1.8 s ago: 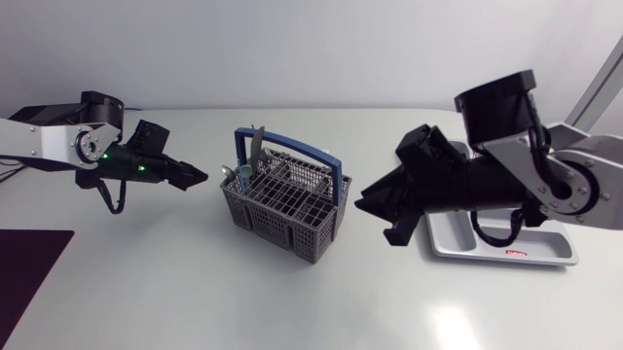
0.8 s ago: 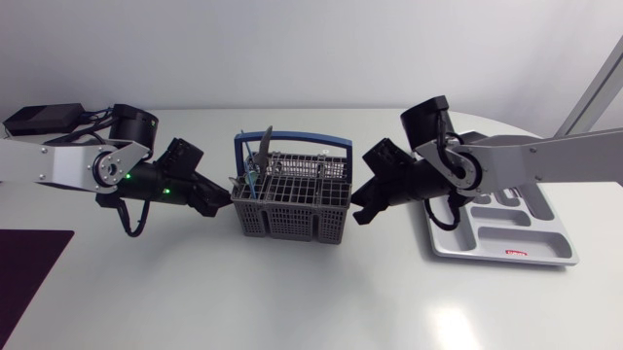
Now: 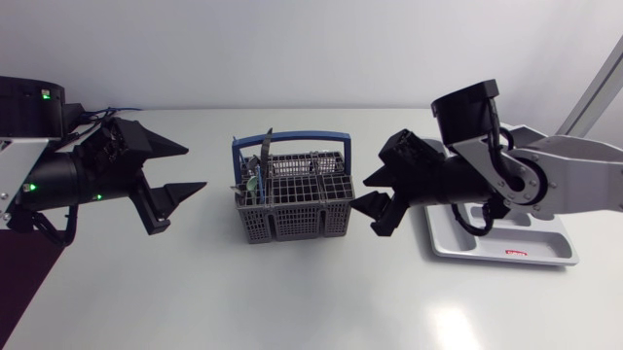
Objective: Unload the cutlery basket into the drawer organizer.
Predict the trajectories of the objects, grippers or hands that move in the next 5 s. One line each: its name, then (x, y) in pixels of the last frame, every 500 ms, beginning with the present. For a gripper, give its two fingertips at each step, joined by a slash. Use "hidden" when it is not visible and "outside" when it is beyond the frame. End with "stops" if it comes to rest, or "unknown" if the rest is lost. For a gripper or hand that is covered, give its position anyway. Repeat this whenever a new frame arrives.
robot's left gripper: (191, 159)/(209, 194) (218, 183)/(215, 230) (233, 170)/(225, 202) (239, 171)/(231, 197) (240, 177)/(231, 202) (231, 172)/(222, 199) (232, 189)/(223, 215) (239, 193)/(230, 217) (240, 186)/(232, 210) stops
robot's right gripper: (349, 207)/(364, 185) (318, 244)/(335, 206) (285, 257)/(301, 216) (285, 259)/(300, 219) (283, 259)/(298, 219) stops

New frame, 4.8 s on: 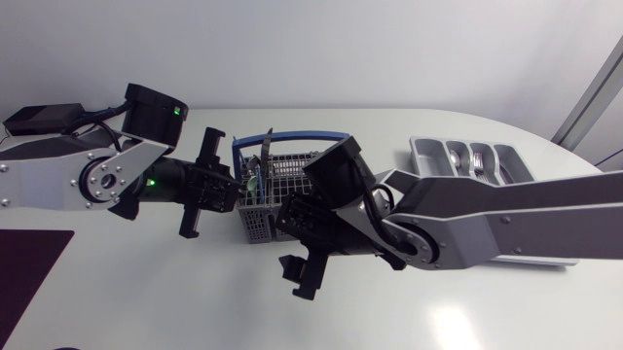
small metal spoon: (246, 197) (241, 188) (236, 171) (234, 149) (242, 145) (254, 159) (262, 166) (264, 171) (289, 180) (351, 193) (412, 206)
robot's left gripper: (243, 182)/(235, 207) (236, 161)/(229, 189) (229, 145)/(226, 177) (202, 124)/(202, 125) (219, 143)/(220, 143) (232, 159)/(233, 159) (240, 166)/(240, 166) (243, 168)/(243, 168) (229, 151)/(243, 155) (214, 131)/(235, 145) (246, 169)/(261, 191)
robot's right gripper: (280, 262)/(295, 223) (276, 267)/(290, 226) (276, 266)/(290, 222) (285, 222)/(310, 174) (280, 192)/(308, 149) (267, 182)/(283, 154) (263, 176)/(269, 163) (265, 177)/(267, 174) (269, 188)/(269, 187) (330, 207)/(331, 206) (409, 210)/(409, 210)

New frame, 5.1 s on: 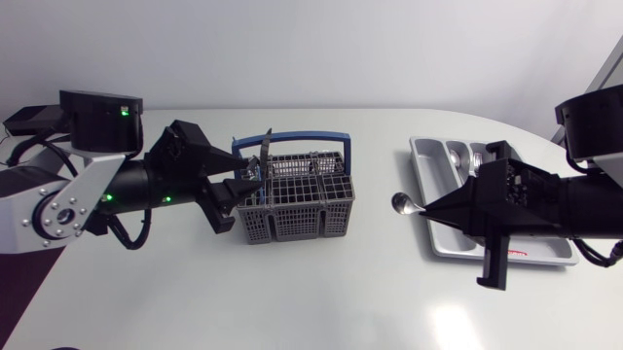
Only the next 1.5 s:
small metal spoon: (424, 209) (455, 211) (486, 213) (506, 225)
robot's right gripper: (419, 216)/(419, 216) (453, 223)/(453, 223) (486, 214)/(486, 213) (512, 231)/(512, 231)

